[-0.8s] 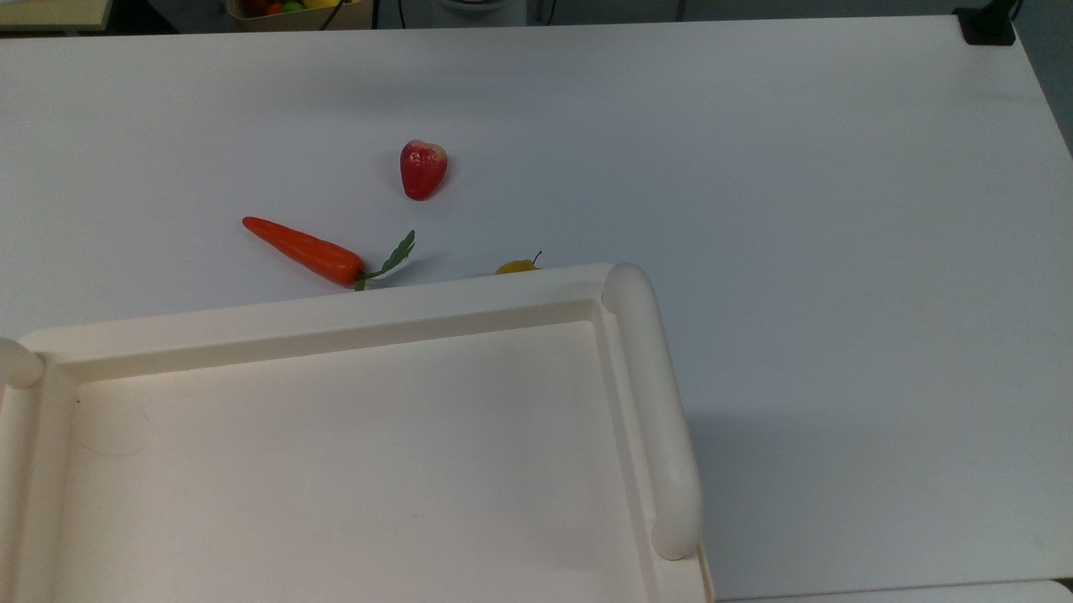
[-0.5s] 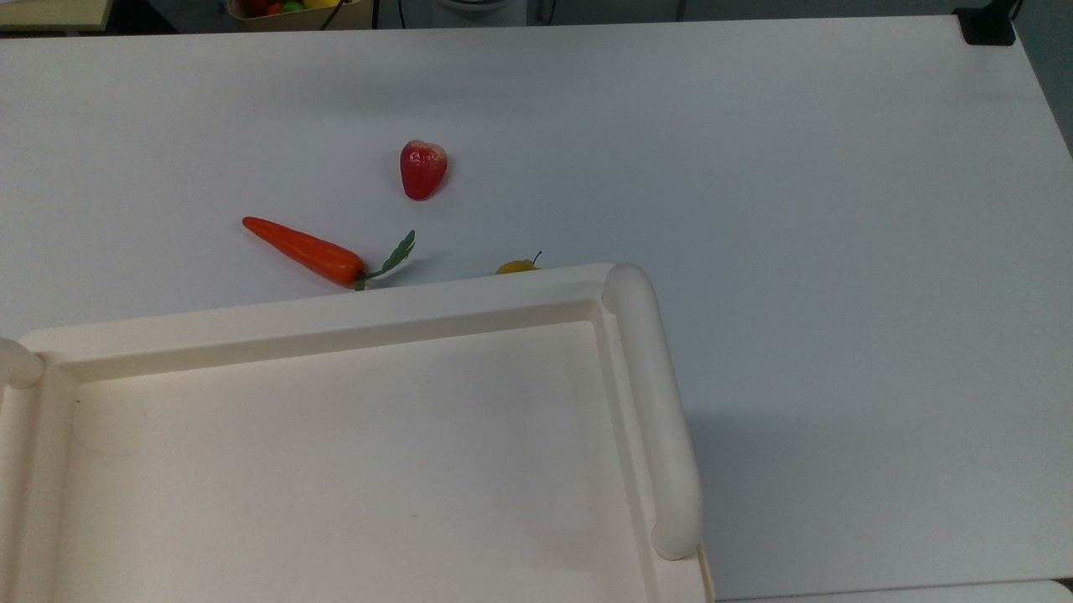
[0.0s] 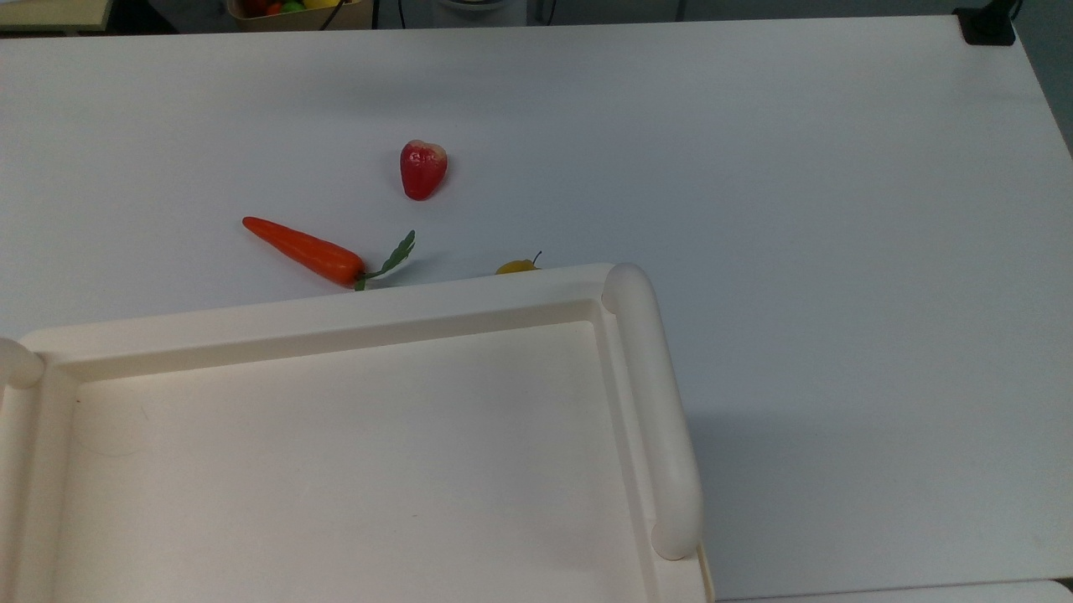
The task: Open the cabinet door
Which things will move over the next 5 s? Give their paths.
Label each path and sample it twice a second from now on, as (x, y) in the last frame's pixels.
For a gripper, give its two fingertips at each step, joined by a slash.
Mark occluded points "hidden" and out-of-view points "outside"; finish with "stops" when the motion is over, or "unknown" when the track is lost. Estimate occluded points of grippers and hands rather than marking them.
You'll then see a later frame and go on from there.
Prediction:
cream plastic cabinet: (347, 459) (347, 459) (347, 459) (347, 459) (347, 459) (347, 459) (347, 459) (348, 471) (349, 481) (350, 474) (350, 467)
gripper: outside outside (236, 32)/(322, 42) (305, 73)/(396, 75) (344, 159)/(444, 160) (367, 249)/(475, 253) (460, 301)/(561, 300) (493, 328)/(560, 326) (527, 356)/(551, 355) (530, 354)/(548, 354) (524, 316)/(541, 316)

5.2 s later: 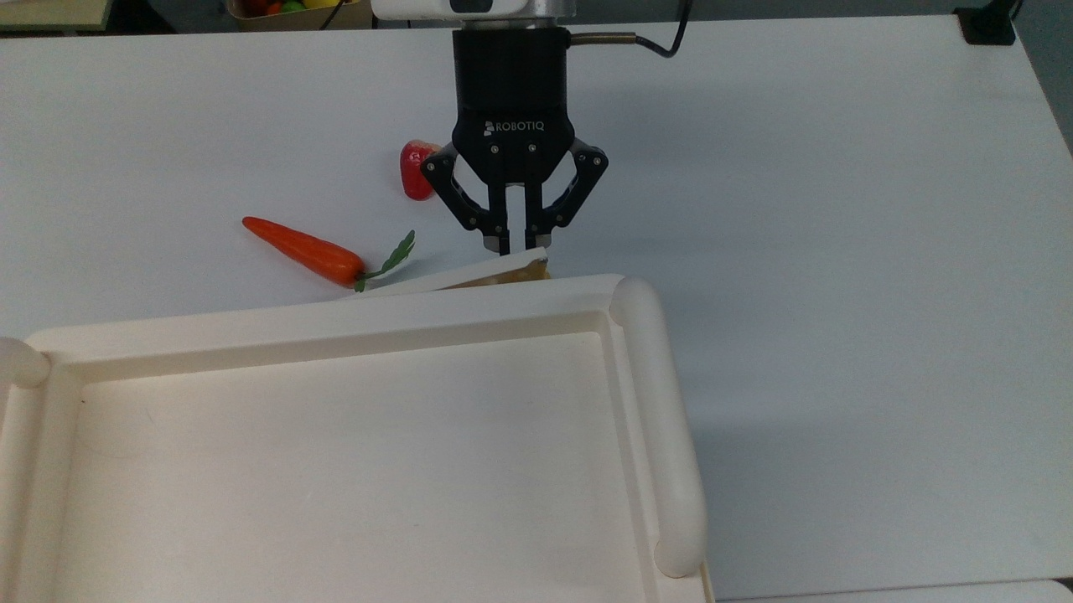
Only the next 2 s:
cream cabinet door: (386, 318) (356, 276) (334, 255) (316, 243) (303, 235)
gripper: (514, 286)/(531, 286) (436, 167)/(451, 168) (333, 92)/(404, 105) (281, 67)/(368, 88) (269, 59)/(355, 81)

